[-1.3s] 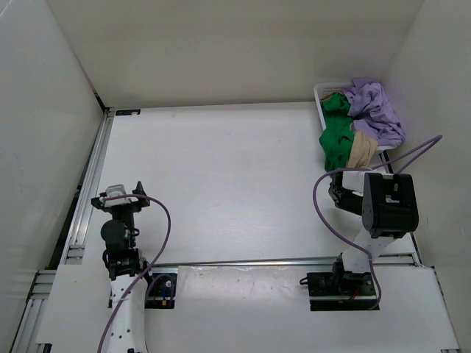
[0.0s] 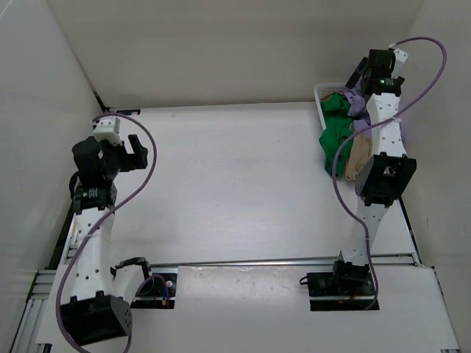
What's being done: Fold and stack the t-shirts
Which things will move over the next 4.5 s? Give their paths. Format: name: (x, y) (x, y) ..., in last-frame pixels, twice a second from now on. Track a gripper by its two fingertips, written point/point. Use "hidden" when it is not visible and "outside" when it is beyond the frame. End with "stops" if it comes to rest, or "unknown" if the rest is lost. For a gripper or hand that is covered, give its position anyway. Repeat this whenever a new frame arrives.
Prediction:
purple t-shirt: (375, 113) (375, 113) (364, 92) (335, 64) (268, 121) (232, 176) (232, 185) stops
robot's left gripper: (121, 149)/(146, 149) (135, 155)/(157, 154) (133, 153)/(155, 152) (131, 166)/(155, 168) (125, 162)/(150, 163) (123, 157)/(149, 159) (161, 161)/(181, 162) (183, 163)/(198, 165) (199, 165)/(200, 165) (166, 186)/(166, 186)
robot's right gripper: (356, 87)/(378, 100) (359, 102)/(371, 115) (366, 90)/(366, 90) outside (276, 38)/(276, 38) (231, 107)/(254, 109) (263, 199)/(276, 198) (254, 216)/(266, 214) (264, 223)/(264, 222) (283, 145)/(283, 145)

